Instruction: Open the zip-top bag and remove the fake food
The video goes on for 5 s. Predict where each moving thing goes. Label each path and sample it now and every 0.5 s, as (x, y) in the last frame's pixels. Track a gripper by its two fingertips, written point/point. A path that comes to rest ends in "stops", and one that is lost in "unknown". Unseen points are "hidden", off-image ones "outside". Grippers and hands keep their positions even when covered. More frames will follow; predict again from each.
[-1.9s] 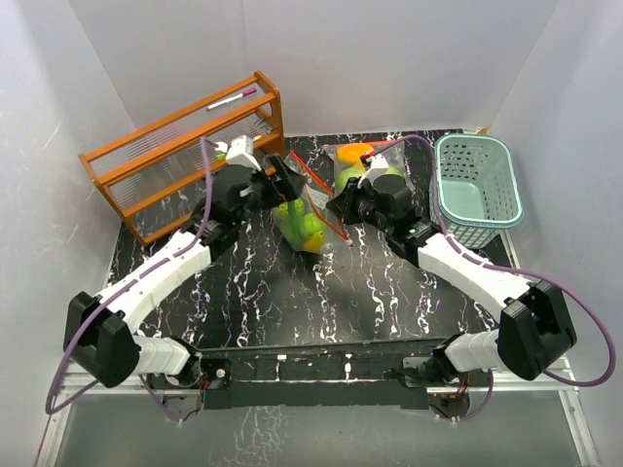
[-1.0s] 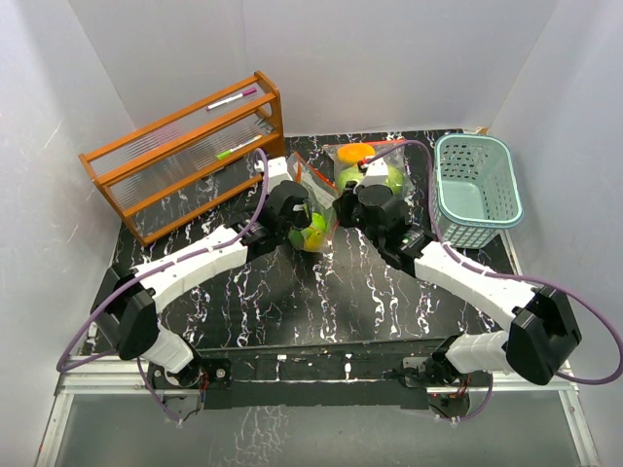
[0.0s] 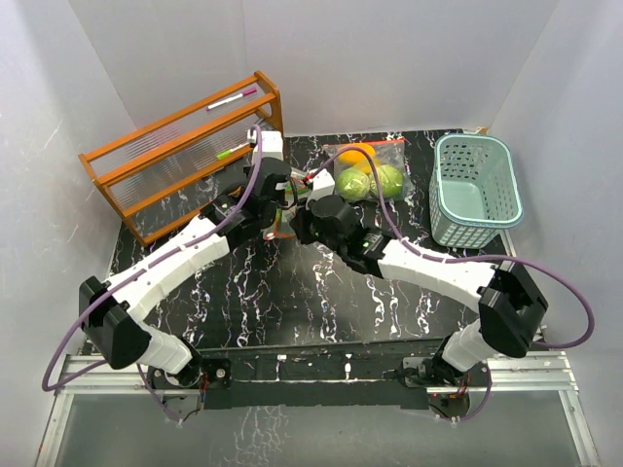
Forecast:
clear zip-top bag with red zipper: (289, 204) (297, 233) (299, 234) (299, 236) (295, 237) (294, 238) (295, 234) (298, 231) (294, 233) stops
long green chili pepper: (285, 206) (305, 222) (309, 222) (306, 226) (295, 237) (287, 246) (299, 237) (343, 196) (408, 133) hidden hidden
yellow banana: (279, 227) (284, 259) (286, 259) (287, 262) (292, 261) (305, 259) (313, 252) (319, 243) (305, 251) stops
bright green round fruit: hidden (291, 247) (293, 247) (293, 250) (293, 249) (299, 248) (305, 240) (310, 232) stops
small green cabbage-like ball: hidden hidden hidden hidden hidden (265, 252) (270, 247) (273, 242) (264, 245) stops
robot's left gripper: (271, 184)/(272, 184) (287, 226)/(288, 226) (299, 225)/(300, 225) (301, 229)/(302, 229) (303, 230)/(304, 230) (303, 229)/(303, 229) (307, 224)/(307, 224) (293, 224)/(294, 224) (295, 228)/(295, 228) stops
robot's right gripper: (291, 221)/(293, 221) (333, 241)/(348, 240) (322, 240)/(324, 240) (308, 226)/(316, 230) (301, 209)/(310, 215) (303, 211)/(306, 213) (311, 217)/(315, 218) (353, 181)/(356, 181) (422, 119)/(427, 121) (489, 121)/(495, 125) (476, 134)/(505, 145)

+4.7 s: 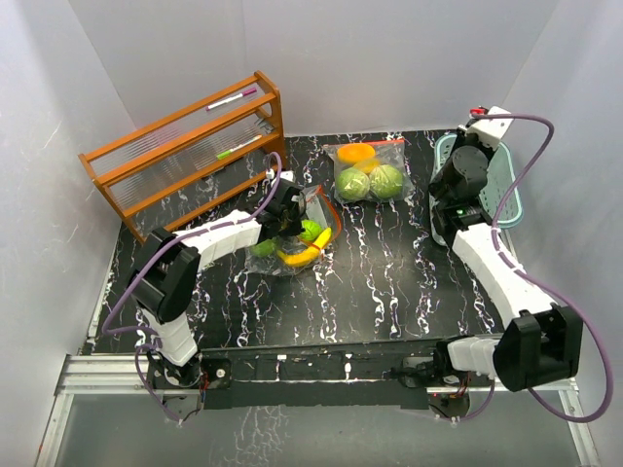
clear zip-top bag with red zipper: (294, 234) (294, 237) (292, 239) (289, 241) (286, 243) (285, 243) (285, 243) (285, 243) (285, 243) (285, 243) (282, 248)
yellow banana: (307, 252) (305, 254) (303, 257) (300, 259) (297, 261) (296, 261) (295, 260) (295, 259) (295, 259) (295, 259) (290, 263)
bright green round fruit: (311, 232) (309, 232) (307, 233) (305, 234) (305, 234) (304, 234) (328, 204) hidden hidden (456, 183) (461, 184)
small green cabbage-like ball: (263, 245) (262, 247) (260, 248) (259, 250) (257, 251) (256, 253) (253, 253) stops
robot's left gripper: (298, 229)/(298, 229) (296, 234)/(297, 234) (296, 233)/(296, 233) (295, 234)/(295, 234) (291, 238)/(292, 238) (290, 238)/(290, 237) (288, 237)/(288, 237) (289, 238)/(289, 238) (289, 238)/(290, 238) (290, 238)/(290, 238) (289, 244)/(289, 244)
robot's right gripper: (488, 131)/(494, 134) (456, 136)/(481, 142) (342, 189)/(344, 188) (303, 234)/(306, 233) (295, 229)/(310, 224) (292, 230)/(310, 224) (308, 216)/(327, 212) (429, 152)/(451, 158) (458, 166)/(490, 181) (375, 185)/(402, 185) (301, 259)/(319, 253)

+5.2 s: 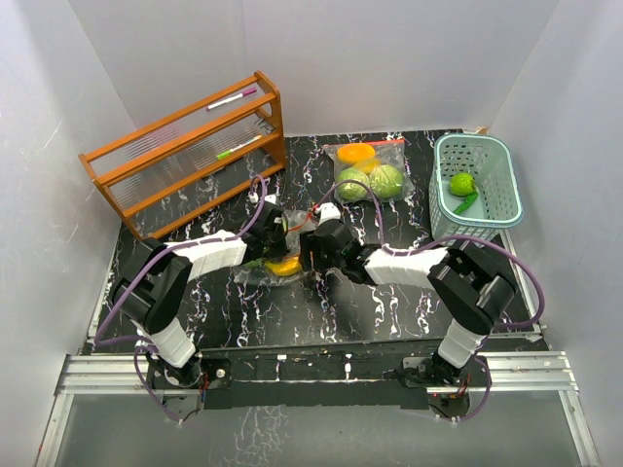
yellow banana: (287, 266) (289, 267) (289, 269) (290, 278) (300, 273) (334, 226) (381, 200) (451, 180) hidden (482, 209) (482, 211)
robot's left gripper: (286, 251)/(286, 251) (284, 256)/(285, 256) (284, 256)/(285, 256) (284, 255)/(284, 255) (284, 255)/(284, 255) (284, 255)/(284, 255) (284, 256)/(284, 256) (284, 257)/(284, 257) (286, 258)/(286, 258) (293, 248)/(294, 248) (306, 244)/(306, 244)
robot's right gripper: (300, 259)/(320, 254) (296, 245)/(318, 242) (300, 246)/(317, 247) (300, 248)/(311, 248) (308, 240)/(317, 240) (344, 190)/(353, 191) (406, 165)/(414, 168) (504, 147)/(510, 154) (492, 149)/(514, 166) (377, 171)/(394, 173) (311, 227)/(321, 226)

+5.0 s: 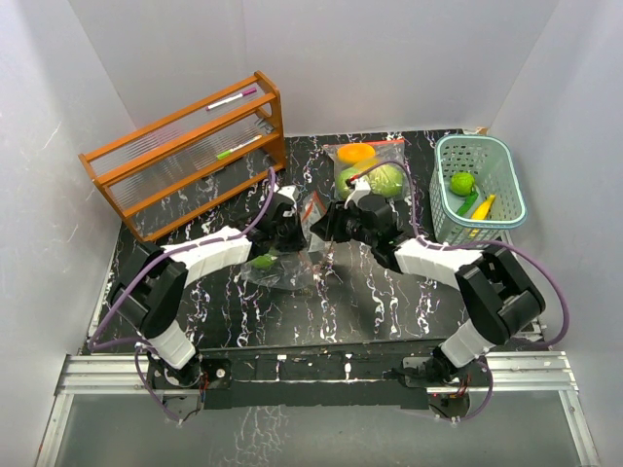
bumpy light green custard apple: hidden (290, 239) (288, 245) (291, 241) (293, 233) (292, 225) (289, 219) (296, 225) (303, 223) (310, 226) (323, 220)
robot's left gripper: (305, 244)/(306, 244) (308, 234)/(309, 234) (291, 229)/(307, 229) (277, 248)/(278, 248) (285, 253)/(286, 253) (289, 254)/(289, 254) (283, 248)/(284, 248) (277, 222)/(277, 222) (292, 229)/(292, 229) (294, 233)/(295, 232) (293, 236)/(294, 236)
robot's right gripper: (312, 227)/(322, 226) (309, 248)/(315, 248) (303, 250)/(308, 250) (298, 250)/(306, 249) (294, 244)/(311, 239) (284, 233)/(307, 224) (290, 236)/(303, 231) (299, 242)/(310, 239) (297, 234)/(319, 227) (299, 226)/(325, 216) (311, 228)/(333, 220)

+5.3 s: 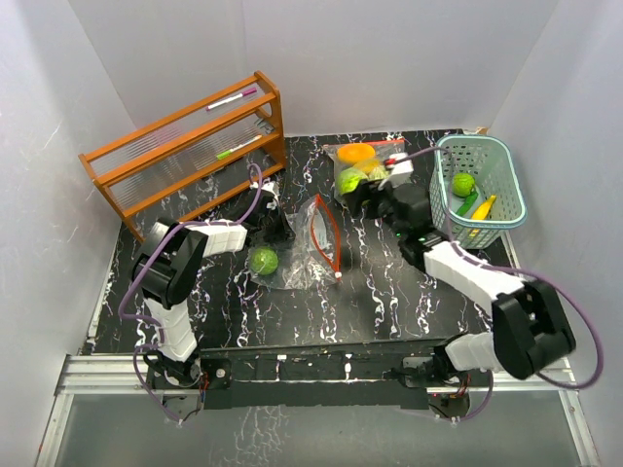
clear zip-top bag with red zipper: (296, 247) (295, 249) (291, 246) (282, 239) (275, 234) (271, 236) (268, 233) (270, 227) (271, 227) (269, 239) (268, 251)
bumpy light green custard apple: (352, 183) (452, 166) (451, 179) (451, 187) (452, 193) stops
small green cabbage-like ball: (264, 261) (262, 264) (258, 264) (256, 265) (258, 266) (258, 268) (259, 266) (261, 259) (259, 259) (250, 272) (242, 282)
robot's left gripper: (293, 236)/(294, 236) (292, 240)/(293, 240) (274, 227)/(296, 223) (235, 252)/(257, 239) (236, 245)/(248, 237) (233, 255)/(238, 251) (237, 274)/(241, 270) (238, 263)/(243, 260) (234, 249)/(245, 243) (223, 271)/(246, 255) (229, 272)/(237, 265)
robot's right gripper: (346, 195)/(370, 191) (443, 165)/(469, 176) (461, 178)/(491, 198) (436, 168)/(469, 180) (343, 191)/(358, 187) (314, 209)/(320, 207) (285, 214)/(290, 211) (290, 222)/(296, 219) (287, 204)/(293, 201) (298, 237)/(304, 235) (298, 245)/(303, 243)

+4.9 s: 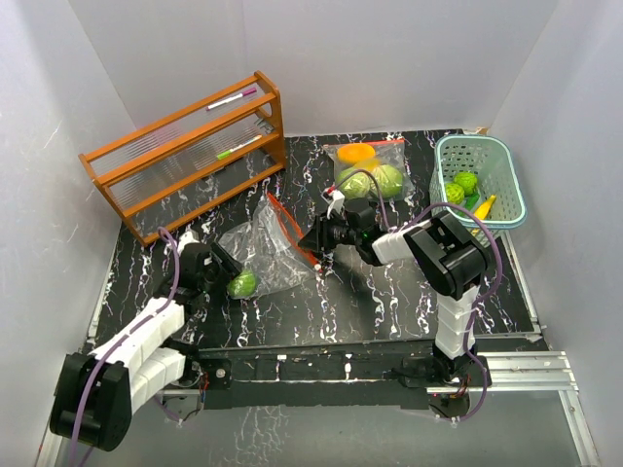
small green cabbage-like ball: (241, 283) (240, 268) (249, 268) (258, 268) (263, 268) (264, 267) (266, 266) (265, 267) (261, 268) stops
robot's left gripper: (226, 276)/(239, 265) (238, 247)/(238, 246) (248, 218)/(248, 218) (249, 227)/(250, 227) (248, 237)/(249, 237) (249, 238)/(249, 238) (247, 246)/(248, 246) (247, 247)/(248, 246) (247, 249)/(247, 249) stops
robot's right gripper: (298, 243)/(303, 241) (294, 247)/(299, 245) (295, 249)/(300, 246) (299, 237)/(305, 235) (315, 237)/(318, 237) (309, 248)/(311, 247) (301, 245)/(303, 244) (293, 244)/(297, 244) (285, 250)/(292, 248) (288, 251)/(289, 251) (280, 255)/(281, 255)

